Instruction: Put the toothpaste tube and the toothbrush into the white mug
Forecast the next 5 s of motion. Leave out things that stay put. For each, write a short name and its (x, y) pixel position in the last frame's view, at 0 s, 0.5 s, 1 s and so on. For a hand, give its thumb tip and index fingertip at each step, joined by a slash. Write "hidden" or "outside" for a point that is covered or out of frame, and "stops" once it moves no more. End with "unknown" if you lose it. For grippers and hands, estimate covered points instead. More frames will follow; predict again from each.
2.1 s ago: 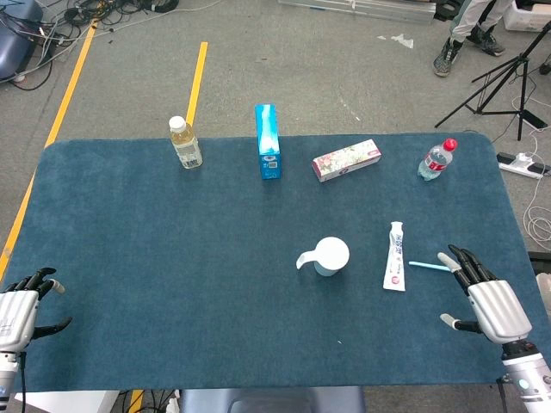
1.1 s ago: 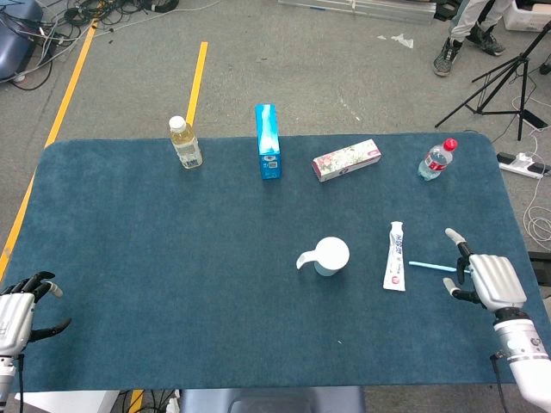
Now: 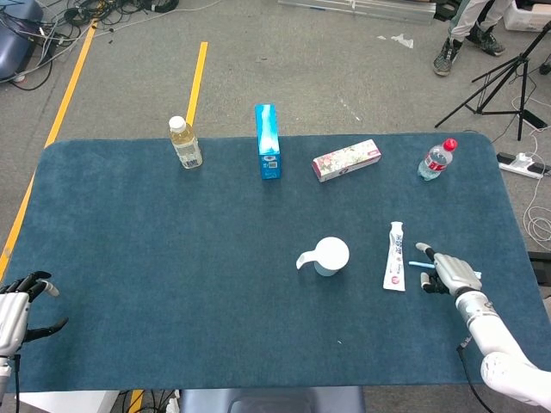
white toothpaste tube: (395, 258) (395, 258) (390, 258) (385, 258) (385, 258) (385, 258) (385, 258) (384, 256) (384, 251) (383, 248) (378, 240)
right robot hand: (424, 274)/(418, 245) (418, 282)/(411, 254) (404, 287)/(398, 259) (400, 291)/(390, 264) (420, 273)/(410, 245) (422, 258)/(412, 227) (406, 256)/(395, 229) (399, 256)/(391, 235) (398, 254)/(393, 239) (399, 250)/(395, 238) (398, 243)/(395, 233)

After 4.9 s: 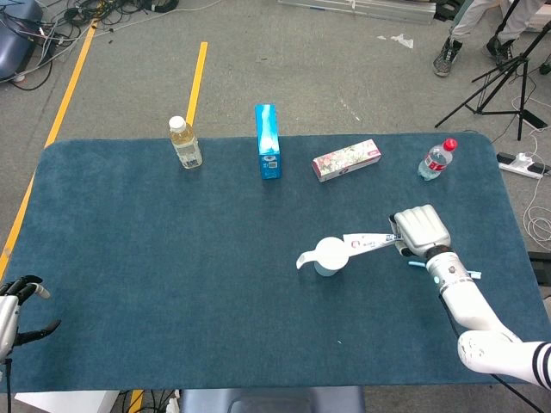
white toothpaste tube: (379, 241) (370, 236) (360, 235) (353, 237) (347, 240) (342, 242) (337, 245) stops
left robot hand: (60, 320)/(49, 297) (55, 319)/(43, 296) (50, 318)/(38, 295) (48, 318)/(35, 296) (47, 318)/(34, 295) (47, 318)/(34, 295) (46, 318)/(33, 294) (46, 318)/(33, 294) (46, 318)/(33, 294) (47, 318)/(34, 295) (53, 320)/(40, 296)
right robot hand: (399, 244)/(395, 234) (391, 238)/(388, 229) (377, 235)/(373, 226) (363, 236)/(358, 227) (353, 241)/(347, 232) (344, 245)/(337, 235) (336, 249)/(327, 239) (333, 251)/(312, 237) (330, 251)/(301, 235) (347, 249)/(329, 223) (408, 250)/(392, 213)

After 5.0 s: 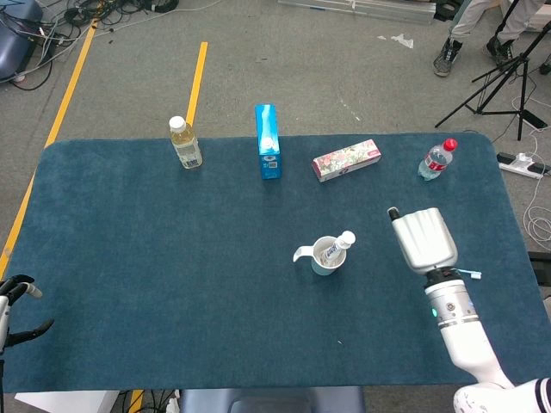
light blue toothbrush: (445, 269) (445, 269) (445, 269) (445, 269) (445, 269) (445, 269) (443, 268) (439, 265) (433, 249) (407, 233) (361, 243)
right robot hand: (408, 250)/(392, 213) (439, 261)/(437, 228) (439, 268)/(440, 244) (433, 271)/(435, 254) (426, 269)/(427, 258) (420, 268)/(421, 259) (417, 266)/(417, 259) (414, 263)/(415, 255) (411, 247)/(412, 239) (388, 234)/(388, 226) (353, 247)/(350, 237)

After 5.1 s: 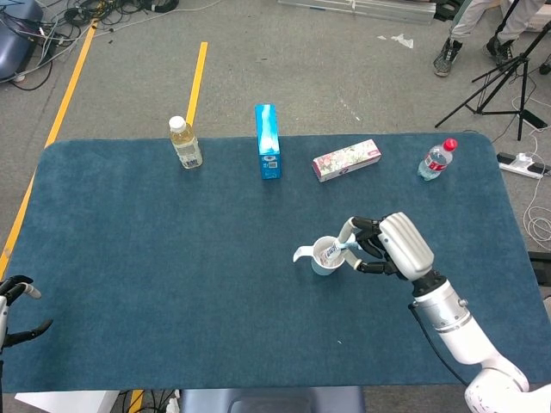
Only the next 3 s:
light blue toothbrush: (351, 246) (336, 250) (327, 249) (329, 248) (328, 255) (324, 263) (325, 263)
right robot hand: (345, 251)/(342, 241) (332, 254)/(329, 244) (325, 251)/(321, 243) (329, 250)/(325, 241) (332, 255)/(328, 239) (351, 260)/(344, 233) (396, 256)/(387, 228)

